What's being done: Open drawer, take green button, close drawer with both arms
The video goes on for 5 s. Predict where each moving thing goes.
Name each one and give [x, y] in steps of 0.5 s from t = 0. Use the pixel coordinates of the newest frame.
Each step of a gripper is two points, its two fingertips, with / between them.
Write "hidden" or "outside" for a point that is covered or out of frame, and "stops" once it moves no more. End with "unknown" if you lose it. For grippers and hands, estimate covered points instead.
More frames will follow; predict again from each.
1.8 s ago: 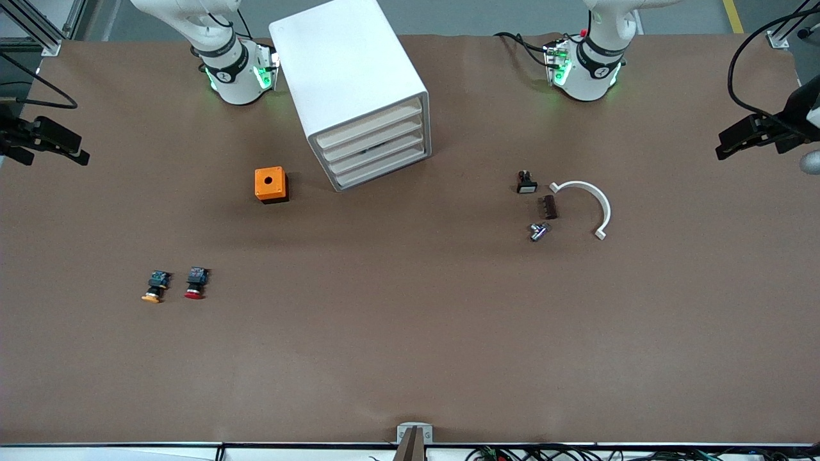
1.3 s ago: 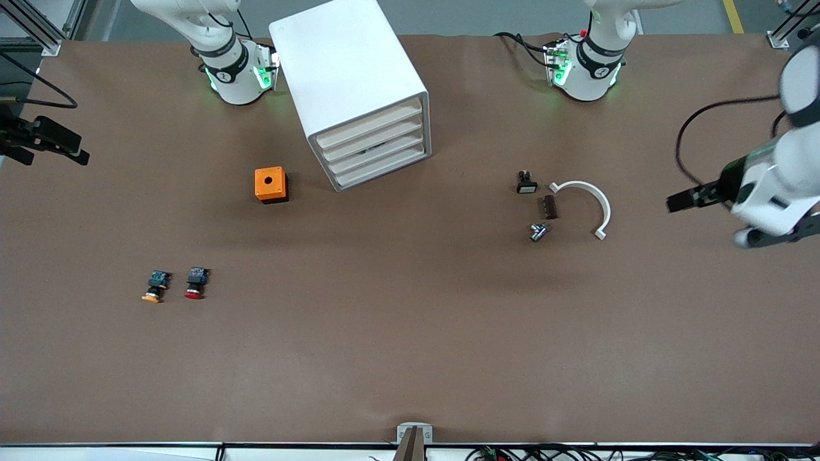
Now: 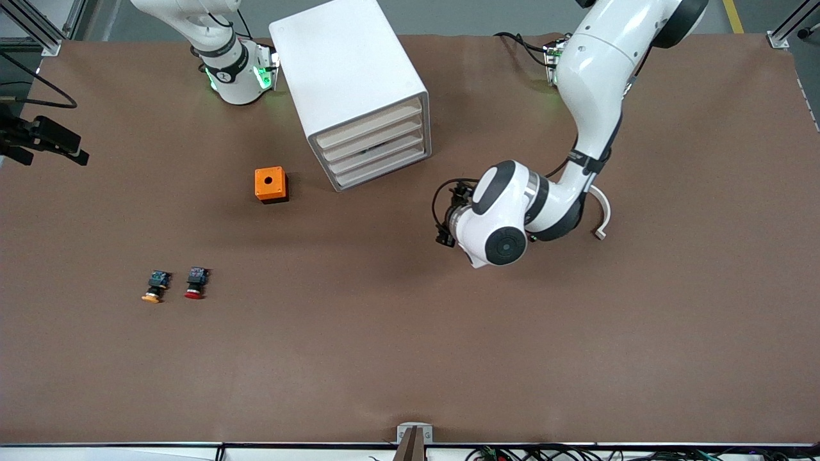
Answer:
white drawer: [363, 124] [363, 124] [363, 124] [363, 124] [363, 124] [368, 134] [386, 168] stops
green button: hidden hidden hidden hidden hidden [380, 152] [398, 185] stops
robot's left gripper: [440, 226]/[453, 193] [405, 201]/[404, 171] [389, 189]/[383, 172] [379, 172]/[374, 158] [373, 157]/[371, 151] [376, 163]/[375, 159] [399, 203]/[398, 199] [406, 215]/[403, 202] [443, 249]/[437, 225] [497, 267]/[489, 236] [535, 269]/[534, 230]
robot's right gripper: [34, 161]/[86, 161] [37, 177]/[88, 177] [68, 211]/[112, 213] [115, 199]/[152, 215] [205, 191]/[237, 216] [258, 192]/[288, 218] [312, 203]/[340, 229] [336, 195]/[362, 221] [362, 184]/[386, 210] [381, 173]/[402, 198] [386, 176]/[405, 200]

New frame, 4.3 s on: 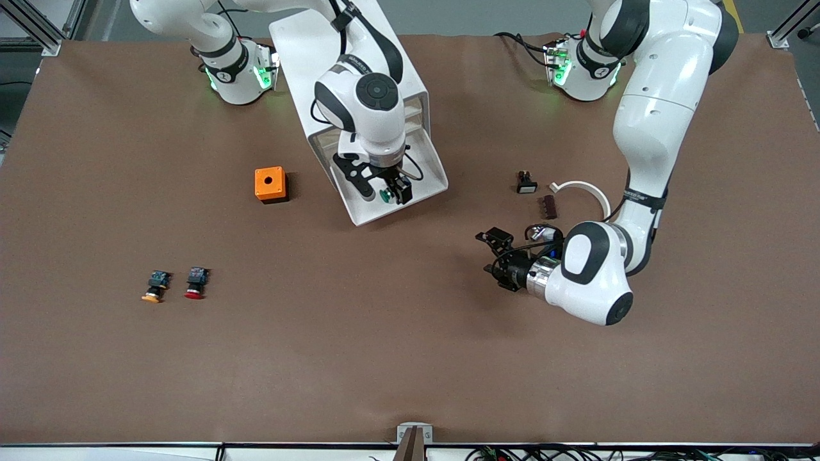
white drawer: [384, 172] [384, 172] [384, 172] [384, 172] [384, 172] [384, 172] [384, 172] [372, 146] [364, 128] stops
green button: [396, 188] [396, 188] [395, 189] [354, 213] [314, 237] [247, 266] [228, 284] [227, 284] [232, 280] stops
robot's left gripper: [484, 265]/[476, 236] [523, 273]/[517, 236] [545, 260]/[558, 220] [543, 249]/[571, 217] [502, 259]/[530, 233] [439, 241]/[471, 226] [408, 220]/[439, 207] [387, 194]/[416, 180] [374, 174]/[402, 160] [373, 174]/[400, 159] [402, 223]/[428, 201]
robot's right gripper: [377, 176]/[399, 201] [385, 175]/[405, 200] [388, 180]/[403, 199] [395, 187]/[405, 199] [349, 214]/[361, 225] [237, 262]/[253, 269] [220, 282]/[236, 285] [217, 284]/[233, 285] [223, 280]/[238, 281] [217, 278]/[243, 279] [206, 275]/[240, 278]

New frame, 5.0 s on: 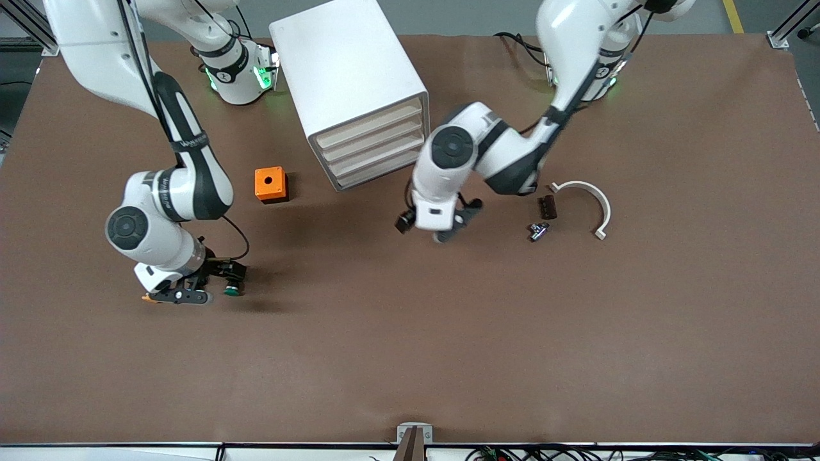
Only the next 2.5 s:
robot's left gripper: [406, 226]/[432, 203] [512, 274]/[536, 243] [604, 258]/[638, 233] [663, 202]/[710, 185] [696, 157]/[751, 148] [691, 145]/[745, 138]
robot's right gripper: [205, 275]/[239, 277] [148, 243]/[187, 246] [58, 202]/[103, 203] [22, 193]/[74, 194] [14, 161]/[66, 165] [11, 143]/[67, 145]

